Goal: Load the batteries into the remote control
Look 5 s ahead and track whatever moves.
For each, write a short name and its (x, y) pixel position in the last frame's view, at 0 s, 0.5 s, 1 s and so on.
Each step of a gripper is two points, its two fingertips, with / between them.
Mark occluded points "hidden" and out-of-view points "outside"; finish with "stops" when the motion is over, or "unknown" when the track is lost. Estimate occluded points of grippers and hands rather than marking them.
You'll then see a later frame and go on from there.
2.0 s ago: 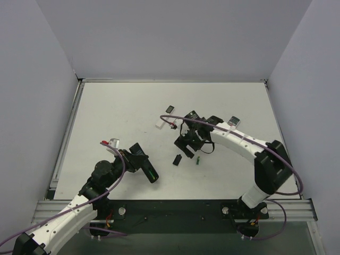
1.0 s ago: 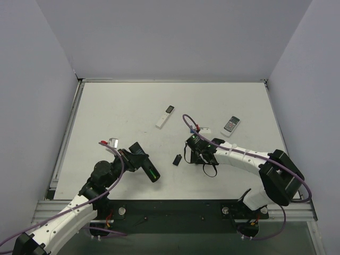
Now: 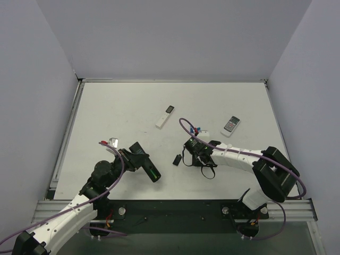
black remote control: (145, 162) (146, 158) (146, 156) (145, 155) (144, 154) (144, 154) (144, 154) (146, 157) (148, 158) stops
green battery: hidden (177, 149) (160, 163) (158, 164) (157, 164) hidden hidden hidden (160, 165) stops
robot's left gripper: (147, 155)/(148, 154) (148, 150)/(149, 150) (147, 147)/(148, 147) (146, 146)/(147, 146) (146, 146)/(146, 145) (145, 145)/(146, 145) (146, 146)/(146, 145) (147, 149)/(147, 148) (149, 151)/(149, 149) stops
robot's right gripper: (197, 164)/(198, 164) (185, 153)/(185, 152) (165, 168)/(165, 168) (164, 169)/(164, 169) (162, 168)/(163, 168) (161, 167)/(163, 166) (160, 166)/(163, 163) (156, 166)/(161, 158) (168, 169)/(171, 160) (166, 168)/(167, 165) (165, 169)/(165, 167)

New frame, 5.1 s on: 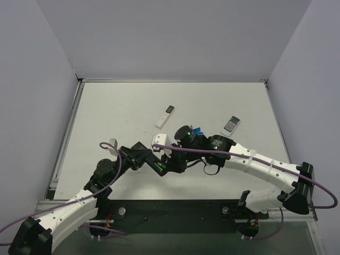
robot's right gripper: (165, 169)/(166, 167) (165, 170)/(165, 168) (167, 172)/(167, 165) (168, 173)/(166, 169) (165, 173)/(164, 171) (164, 173)/(164, 172) (164, 174)/(164, 174) (164, 173)/(164, 173) (164, 173)/(164, 173) (162, 176)/(162, 176) (156, 173)/(156, 173)

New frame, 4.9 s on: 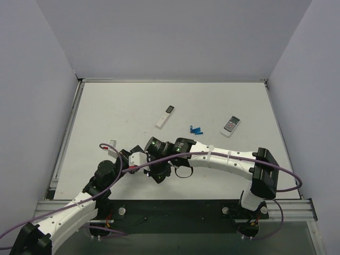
black remote control: (148, 164) (145, 164) (141, 168) stops
robot's left gripper: (149, 157)/(150, 155) (146, 157)/(147, 156) (141, 161)/(143, 160) stops
robot's right gripper: (157, 174)/(157, 174) (159, 167)/(160, 162) (174, 168)/(178, 161) (174, 168)/(177, 163) (174, 164)/(174, 164) (168, 150)/(168, 150) (173, 158)/(177, 155) (175, 164)/(180, 162) (170, 156)/(174, 153) (175, 162)/(178, 159) (175, 162)/(175, 162)

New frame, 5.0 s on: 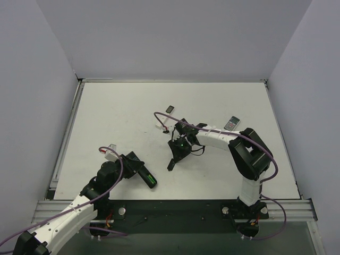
black battery cover: (172, 165) (184, 150) hidden hidden (186, 146) (186, 146) (186, 146) (186, 146) (186, 146) (188, 148) (184, 153)
robot's right gripper: (175, 162)/(175, 162) (185, 152)/(185, 152) (202, 135)/(202, 135) (192, 143)/(192, 143) (186, 154)/(187, 151) (184, 148)/(198, 140) (188, 143)/(204, 143) (184, 141)/(194, 143) (186, 143)/(193, 144) (188, 145)/(191, 146) (183, 150)/(186, 150)

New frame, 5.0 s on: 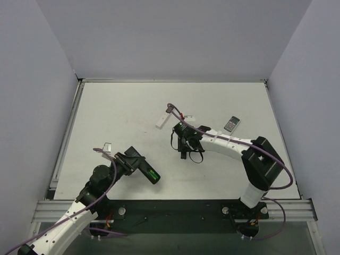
black remote control: (142, 165) (143, 160) (142, 156) stops
green battery: (154, 174) (155, 169) (155, 163) (153, 159) (152, 158) (153, 159) (153, 159) (153, 159) (153, 159) (153, 159) hidden
black battery cover: (184, 154) (173, 150) (162, 152) (159, 155) (158, 157) (158, 157) (157, 158) (157, 158) (156, 158) (156, 159) (154, 161)
robot's left gripper: (143, 158)/(144, 157) (142, 152)/(143, 151) (142, 149)/(142, 148) (140, 146)/(140, 145) stops
robot's right gripper: (182, 149)/(185, 149) (170, 142)/(173, 141) (158, 151)/(160, 148) (153, 157)/(155, 154) (153, 157)/(155, 154) (153, 156)/(155, 152) (152, 156)/(154, 153) (152, 156)/(154, 153) (151, 157)/(153, 154) stops

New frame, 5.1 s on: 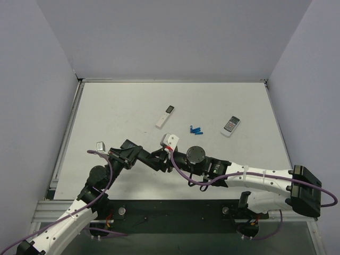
black remote control: (141, 155) (141, 155) (142, 155) (143, 153) (142, 152) (142, 152) (143, 152) (144, 154) (141, 147) (132, 140) (127, 142)
black battery cover: (154, 161) (154, 161) (154, 161) (155, 161) (155, 160) (155, 160) (155, 161) (155, 163) (146, 157) hidden hidden
robot's left gripper: (141, 148)/(140, 146) (141, 147)/(141, 146) (142, 147)/(141, 146) (143, 145)/(143, 144) (142, 144)/(142, 143) (142, 143)/(141, 142) (142, 143)/(142, 143) (145, 147)/(145, 146) (142, 139)/(145, 138) (129, 134)/(133, 134) (125, 135)/(136, 138)
robot's right gripper: (149, 158)/(151, 155) (149, 162)/(153, 155) (148, 163)/(159, 146) (151, 151)/(161, 146) (148, 155)/(154, 154) (149, 157)/(150, 156) (149, 157)/(155, 155) (170, 145)/(178, 136) (187, 150)/(200, 140) (197, 152)/(211, 143) (202, 153)/(217, 144)

